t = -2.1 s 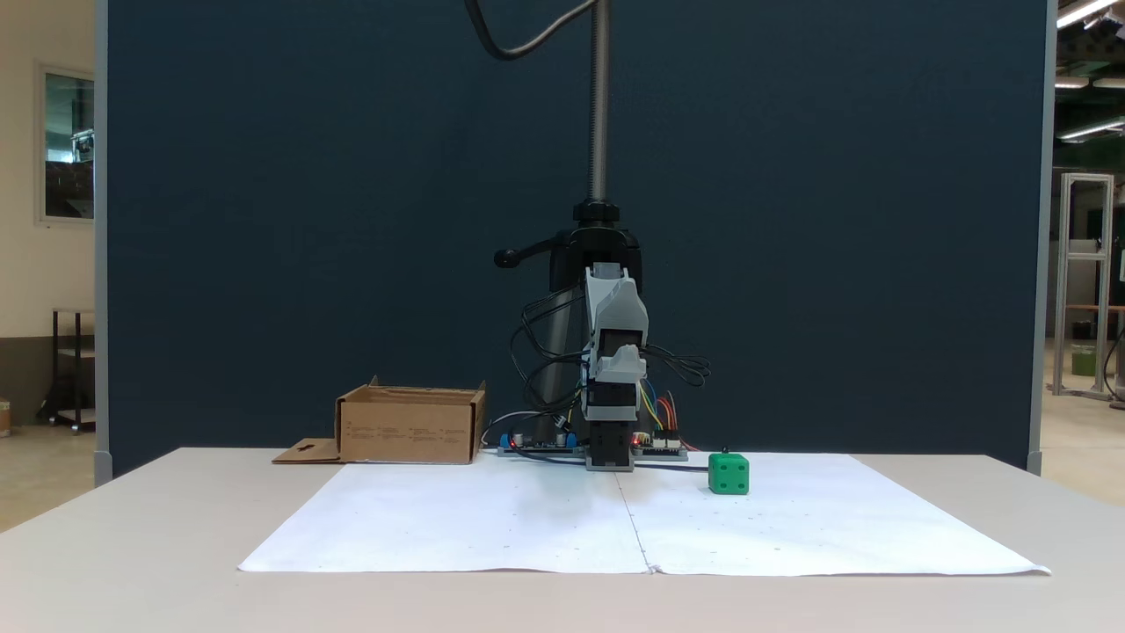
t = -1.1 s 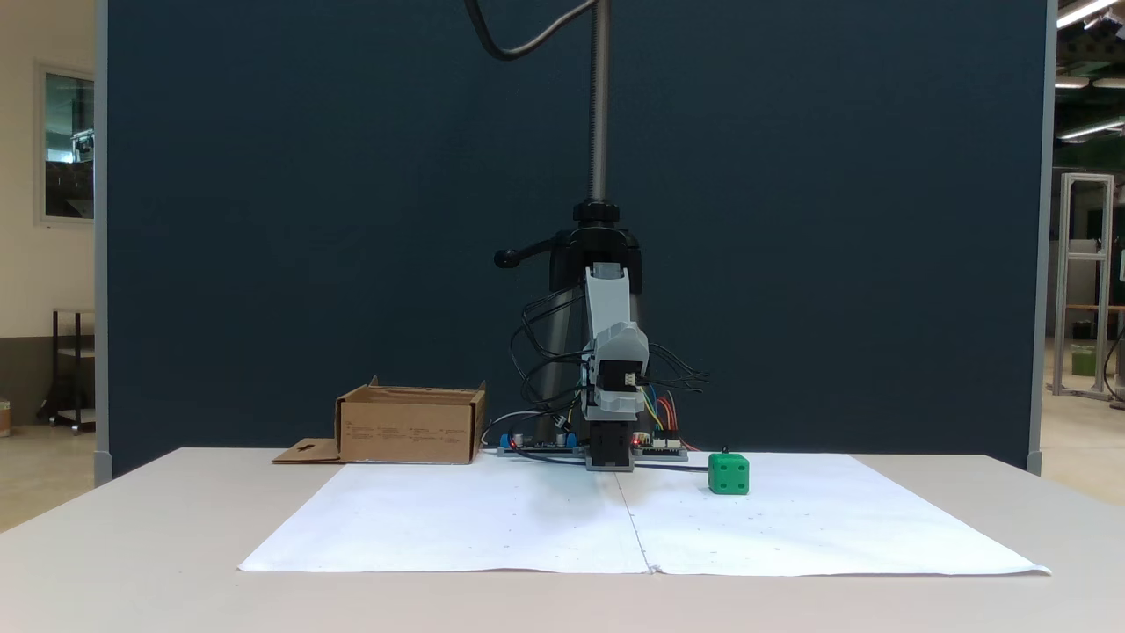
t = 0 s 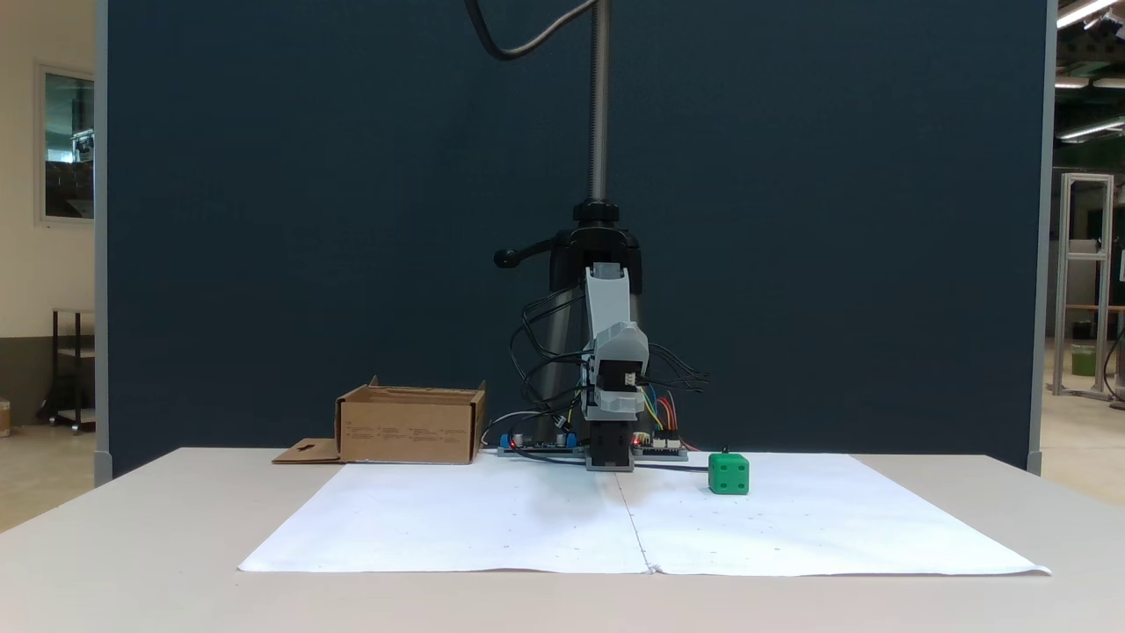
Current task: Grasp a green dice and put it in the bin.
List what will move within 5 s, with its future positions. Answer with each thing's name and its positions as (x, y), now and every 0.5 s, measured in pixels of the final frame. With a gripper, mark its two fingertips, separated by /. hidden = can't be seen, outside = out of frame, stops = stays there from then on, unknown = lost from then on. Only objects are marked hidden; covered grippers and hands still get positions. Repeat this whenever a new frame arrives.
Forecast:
gripper: (631, 331)/(630, 388) (652, 359)/(648, 415) (657, 339)/(658, 385) (663, 416)/(658, 423) (687, 411)/(682, 416) (693, 426)/(686, 426) (705, 433)/(697, 430) (708, 435)/(704, 432) (727, 444)/(718, 440) (735, 469)/(726, 461) (732, 477)/(724, 467)

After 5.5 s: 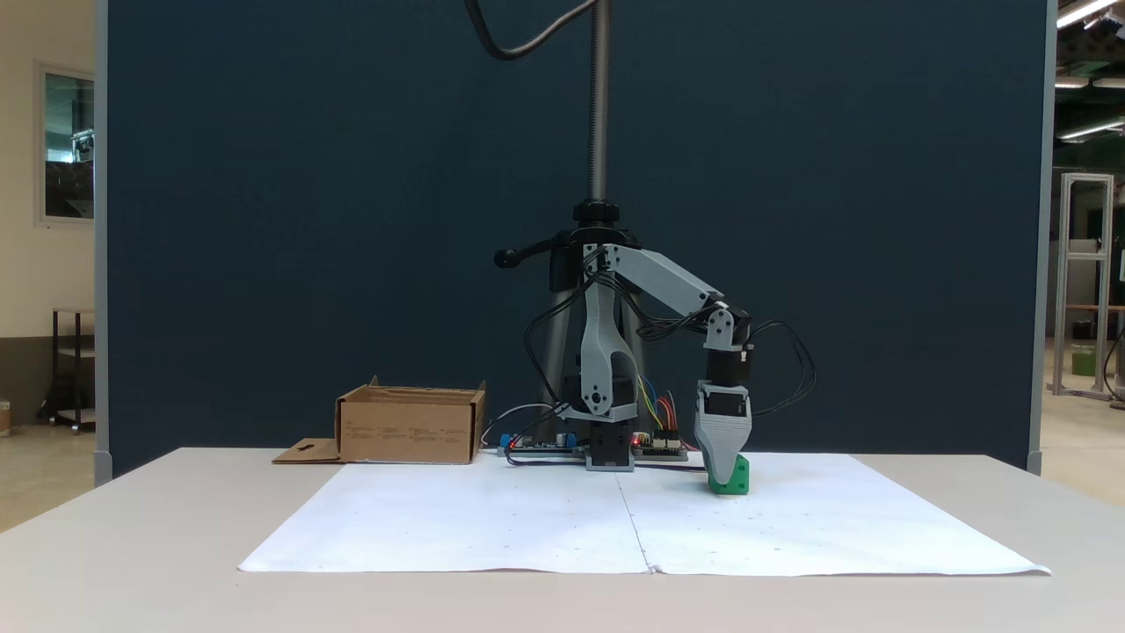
green dice: (728, 473) (728, 473) (728, 473) (728, 473) (731, 475) (675, 445) (601, 414) (467, 375) (395, 365) (406, 396) hidden
gripper: (727, 489)/(719, 476) (725, 497)/(718, 483) (725, 502)/(718, 489) (724, 502)/(718, 490) (734, 502)/(730, 495) (720, 490)/(725, 487) (587, 428)/(610, 437) (432, 375)/(454, 393) (364, 380)/(383, 395) (383, 410)/(404, 419) (382, 406)/(422, 419)

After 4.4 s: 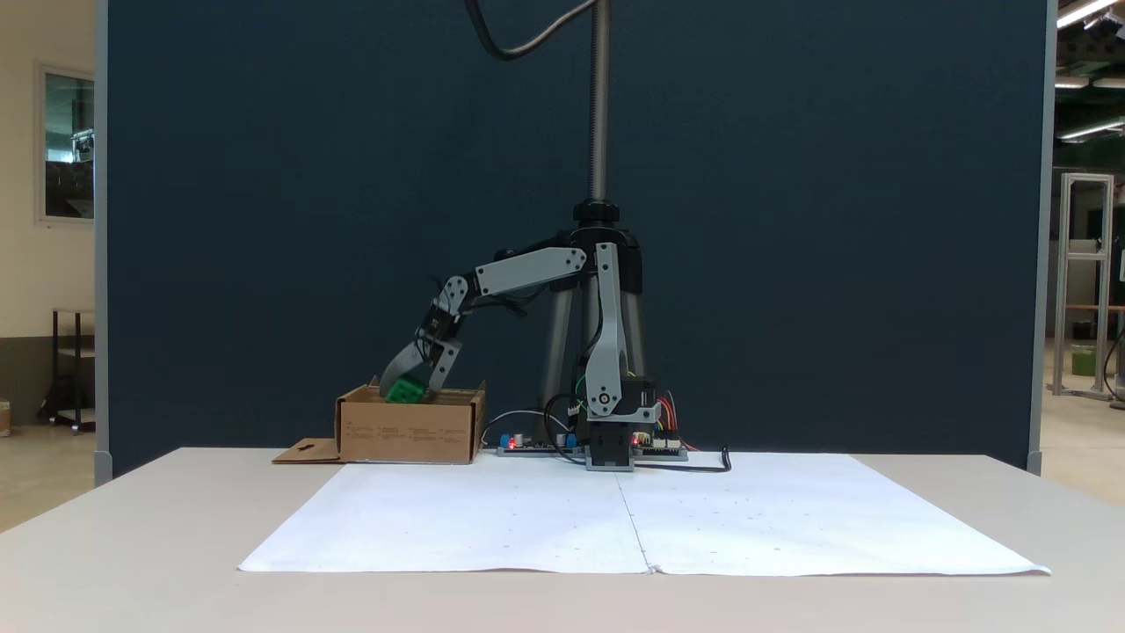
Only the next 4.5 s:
gripper: (378, 405)/(399, 415) (384, 410)/(422, 422) (349, 317)/(379, 349) (395, 282)/(429, 327) (567, 367)/(575, 405) (631, 338)/(628, 391) (629, 380)/(626, 432) (626, 346)/(625, 403) (624, 280)/(625, 333) (625, 276)/(626, 328)

